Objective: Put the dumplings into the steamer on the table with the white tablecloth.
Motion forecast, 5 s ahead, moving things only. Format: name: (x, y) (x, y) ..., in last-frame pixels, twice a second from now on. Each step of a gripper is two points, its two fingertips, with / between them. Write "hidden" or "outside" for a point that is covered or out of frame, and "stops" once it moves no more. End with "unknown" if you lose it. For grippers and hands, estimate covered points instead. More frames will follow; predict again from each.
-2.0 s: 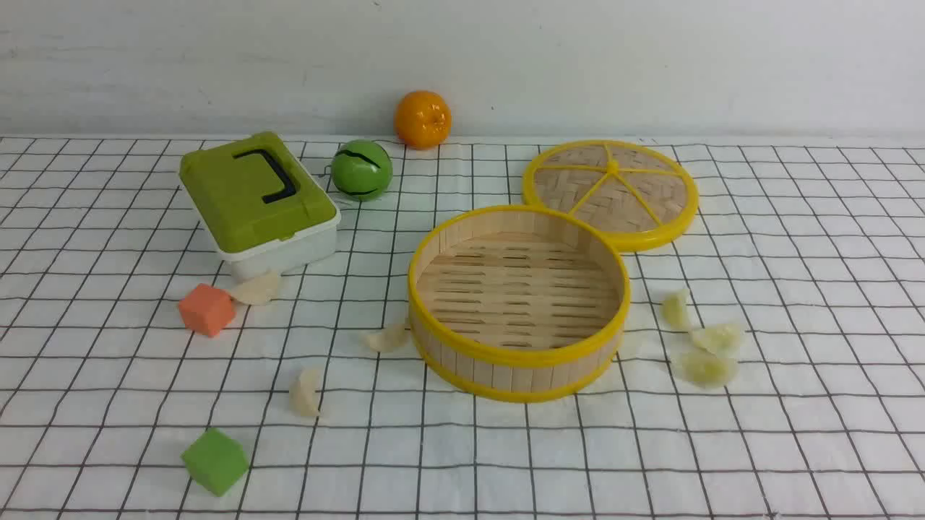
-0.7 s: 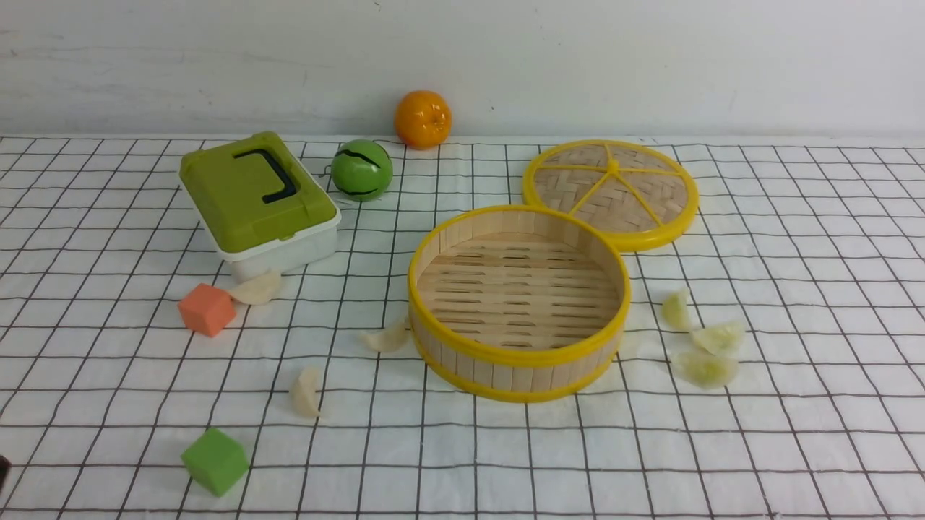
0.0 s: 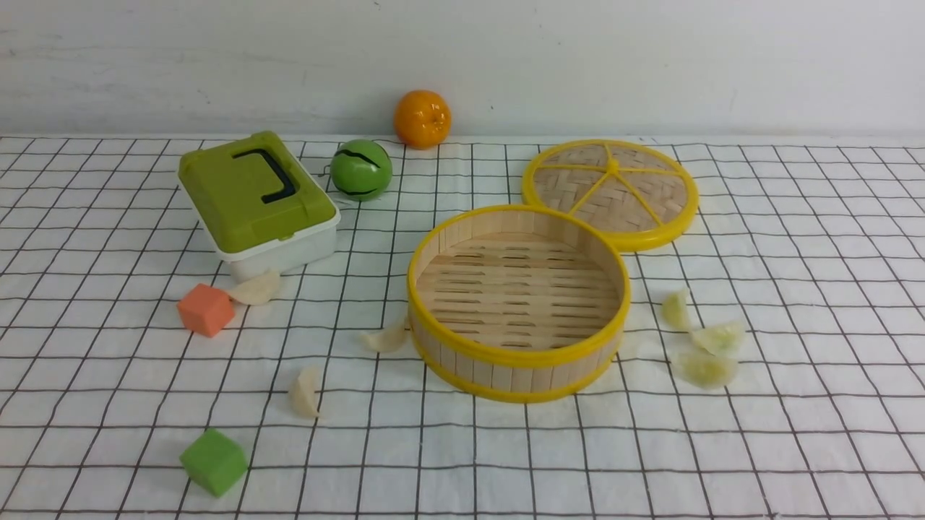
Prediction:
white dumpling: (256, 289) (256, 289) (256, 289) (256, 289) (256, 289) (255, 288) (255, 289) (310, 294) (500, 267) (498, 273) (496, 274)
robot's left gripper: outside outside (218, 293)/(218, 293) (265, 256)/(265, 256) (246, 204)/(246, 204) (253, 250)/(286, 261) (256, 281)/(282, 290) (295, 275)/(312, 274) (502, 258)/(520, 259) (493, 266)/(516, 265) (433, 153)/(477, 164)

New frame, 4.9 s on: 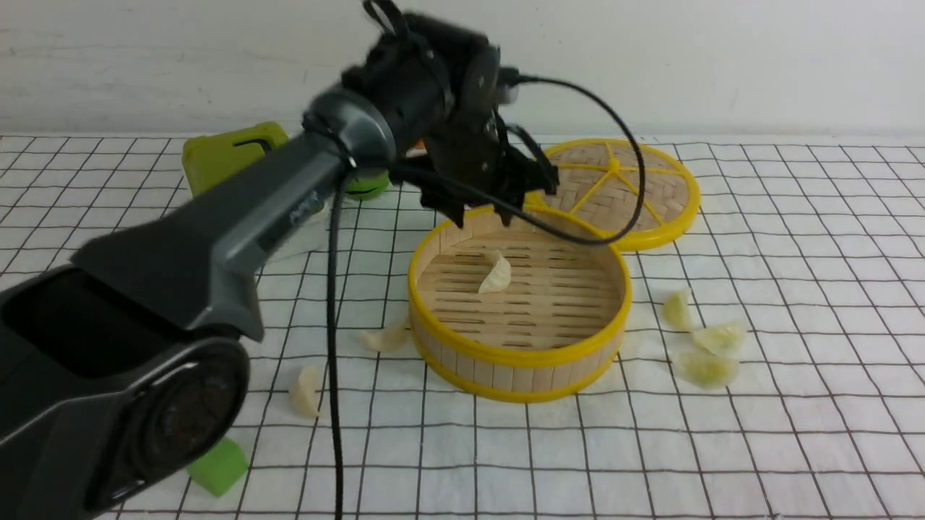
white dumpling: (386, 337) (386, 337) (381, 337) (374, 337) (372, 338) (370, 338) (406, 288) (474, 268) (531, 287) (532, 279) (532, 276)
robot's left gripper: (467, 218)/(510, 220) (313, 231)/(341, 238) (390, 332)/(407, 346) (332, 321)/(356, 331) (342, 329)/(379, 333) (354, 334)/(383, 332) (340, 297)/(363, 299) (487, 247)/(510, 250) (526, 272)/(543, 276) (514, 255)/(552, 265) (415, 104)/(463, 119)

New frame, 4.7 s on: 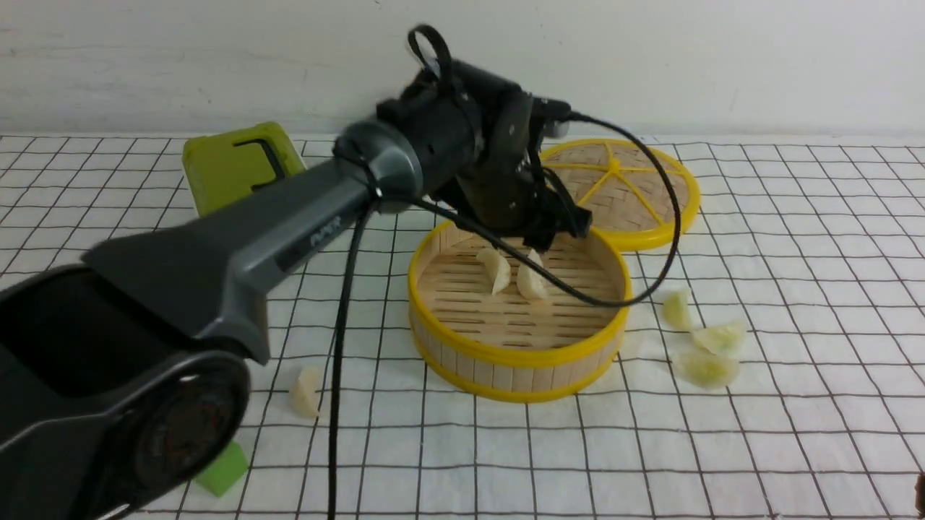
white dumpling: (305, 393) (305, 393) (305, 393) (307, 384) (338, 330) (444, 244) (452, 255) (461, 266) stops
robot's left gripper: (505, 232)/(546, 243) (332, 73)/(386, 86) (269, 371)/(316, 373) (284, 388)/(318, 386) (330, 303)/(352, 301) (438, 238)/(458, 237) (452, 270)/(469, 268) (444, 259)/(486, 256) (407, 57)/(442, 57) outside outside
robot's right gripper: (922, 491)/outside (920, 491)/outside (916, 494)/outside (915, 498)/outside (914, 498)/outside (913, 496)/outside (915, 489)/outside (915, 488)/outside (906, 515)/outside (857, 447)/(907, 450) (787, 295)/(788, 295)

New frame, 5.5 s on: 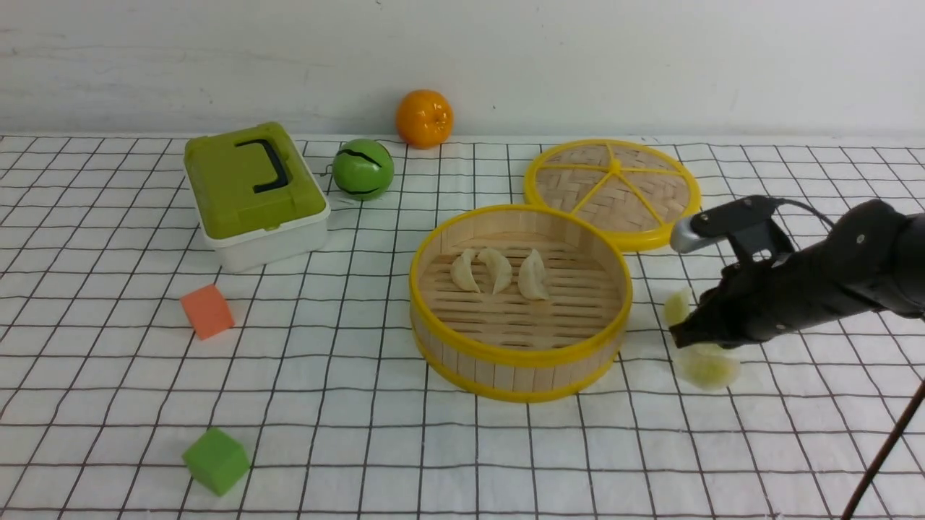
pale green dumpling: (676, 311) (676, 311) (676, 311) (676, 311) (676, 311) (676, 311) (676, 311) hidden (607, 227) hidden hidden
pale green dumpling: (705, 368) (724, 390) (720, 390) (706, 381) stops
robot's right gripper: (693, 328)/(694, 327) (708, 337)/(715, 334) (717, 390)/(775, 398) (664, 365)/(699, 369) (691, 370)/(715, 366) (698, 283)/(699, 283) (677, 310)/(720, 308) (667, 315)/(688, 315) (688, 211)/(706, 212) (508, 290)/(526, 290) (482, 317)/(498, 317)

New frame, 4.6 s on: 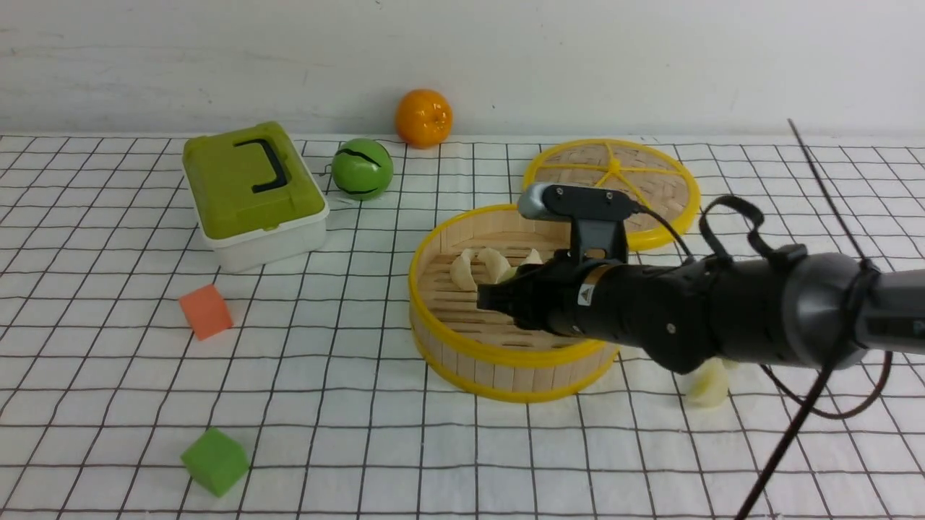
pale green dumpling: (708, 381) (708, 381) (708, 381) (708, 381) (711, 380) (715, 378) hidden hidden (535, 322) (532, 323) (516, 323)
robot's right gripper: (502, 294)/(519, 294) (481, 321)/(499, 320) (483, 265)/(531, 261) (730, 357)/(782, 355) (676, 384)/(719, 385) (699, 366)/(734, 364) (551, 268)/(583, 258) (515, 316)/(544, 306) (525, 247)/(582, 230) (580, 270)/(580, 270) (528, 314)/(528, 314)

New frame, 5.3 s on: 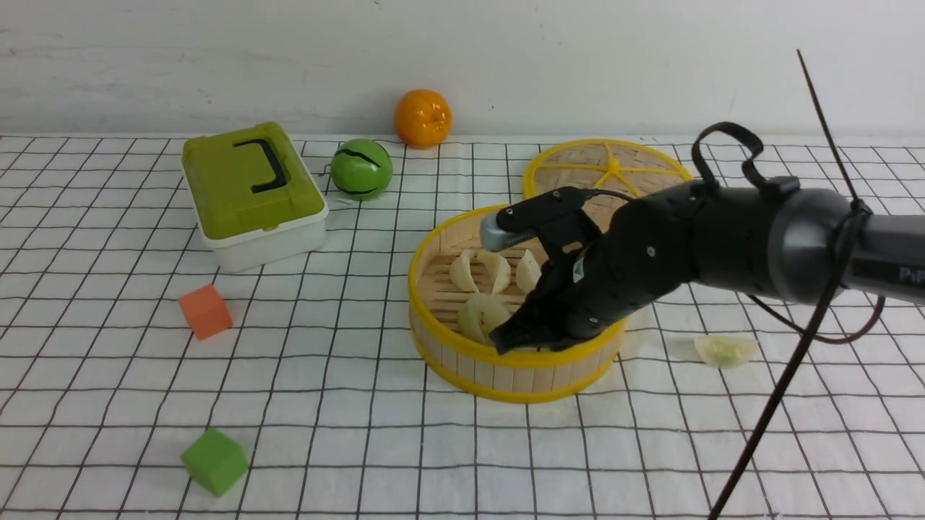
pale green dumpling: (726, 350) (726, 350) (726, 350) hidden hidden hidden hidden hidden (542, 313) stops
robot's right gripper: (528, 333)/(528, 333) (667, 305)/(683, 298) (707, 350)/(741, 324) (689, 366)/(706, 356) (627, 258)/(648, 254) (521, 304)/(541, 301) (525, 334)/(566, 326) (562, 268)/(588, 257) outside outside (874, 453)/(876, 452)

